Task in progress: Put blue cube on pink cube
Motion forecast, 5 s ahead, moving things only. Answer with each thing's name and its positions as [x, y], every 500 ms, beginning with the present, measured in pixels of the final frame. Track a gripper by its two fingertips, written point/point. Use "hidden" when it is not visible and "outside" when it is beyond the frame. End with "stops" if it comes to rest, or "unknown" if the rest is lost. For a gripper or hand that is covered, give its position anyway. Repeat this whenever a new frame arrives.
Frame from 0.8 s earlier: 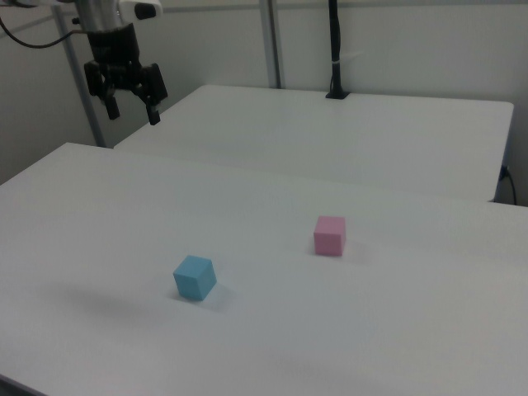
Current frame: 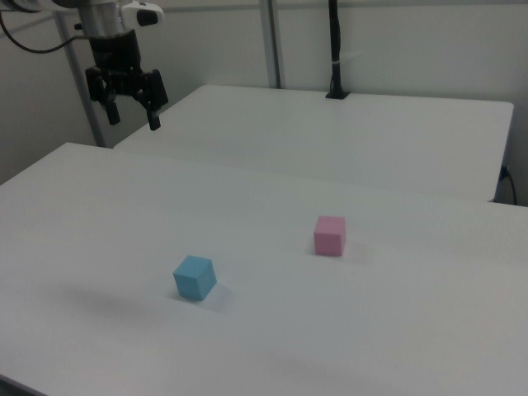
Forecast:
blue cube: [195, 278] [195, 278] [195, 278] [195, 278] [195, 278] [195, 278] [193, 269] [204, 244] [241, 198] [289, 202] [322, 206]
gripper: [155, 129]/[118, 125] [155, 130]/[118, 125] [166, 153]/[130, 148] [183, 184]/[148, 180] [202, 235]/[167, 233] [209, 271]/[174, 270] [202, 283]/[180, 282] [208, 235]/[185, 234] [255, 205]/[231, 203] [321, 209]/[299, 207] [338, 214]/[317, 212]

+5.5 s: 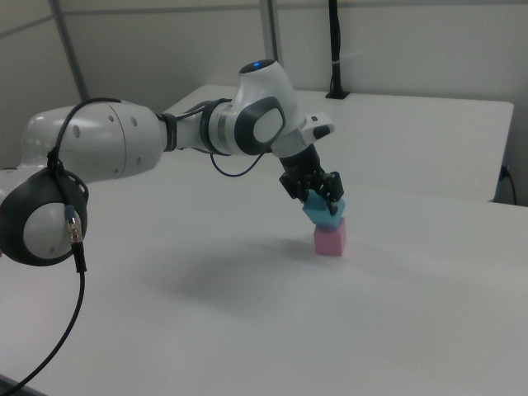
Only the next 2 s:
gripper: [335, 214]/[315, 212] [336, 219]/[309, 217] [340, 222]/[308, 219] [318, 189]/[285, 183] [263, 145]/[229, 138]

